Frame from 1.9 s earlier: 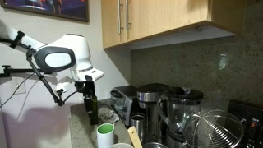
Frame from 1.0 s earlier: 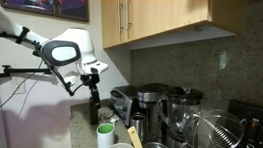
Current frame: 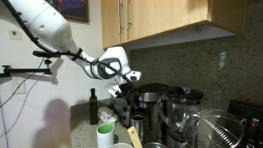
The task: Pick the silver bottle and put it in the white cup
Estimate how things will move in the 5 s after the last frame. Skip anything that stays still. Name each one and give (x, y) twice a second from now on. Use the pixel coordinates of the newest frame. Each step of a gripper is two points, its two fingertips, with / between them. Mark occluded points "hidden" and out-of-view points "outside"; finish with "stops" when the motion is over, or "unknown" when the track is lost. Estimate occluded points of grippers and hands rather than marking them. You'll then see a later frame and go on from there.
gripper: (138, 111)/(130, 105) (145, 108)/(136, 103) (140, 109)/(132, 103) (133, 105)/(125, 101) (125, 111)/(118, 107) (130, 122)/(124, 117) (133, 129)/(130, 121) (138, 127)/(135, 117) (140, 121)/(137, 112) (140, 122)/(137, 113) (138, 129)/(136, 120)

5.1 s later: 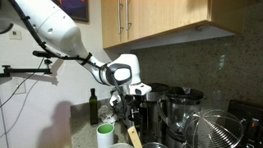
silver bottle: (136, 130) (135, 131) (135, 131) (135, 126) (137, 115) (130, 108) (121, 105) (115, 107) (109, 108) (106, 110) (103, 112)
gripper: (138, 131)/(136, 121) (137, 138)/(136, 132) (135, 138)/(135, 137) (136, 134)/(136, 133) (139, 114)/(139, 113) (131, 102)/(131, 102) (119, 101)/(119, 100) (113, 103)/(113, 102) (109, 104)/(109, 103) (108, 106)/(107, 105) (105, 109)/(105, 108)

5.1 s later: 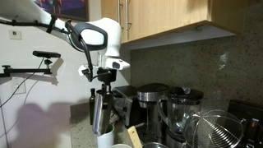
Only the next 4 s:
gripper: (105, 109)/(105, 108) (107, 107)/(106, 106) (110, 108)/(110, 108) (108, 113)/(108, 112) (105, 114)/(105, 113) (105, 116)/(103, 112) (105, 114)/(100, 107) (104, 102)/(100, 97) (107, 90)/(103, 85)

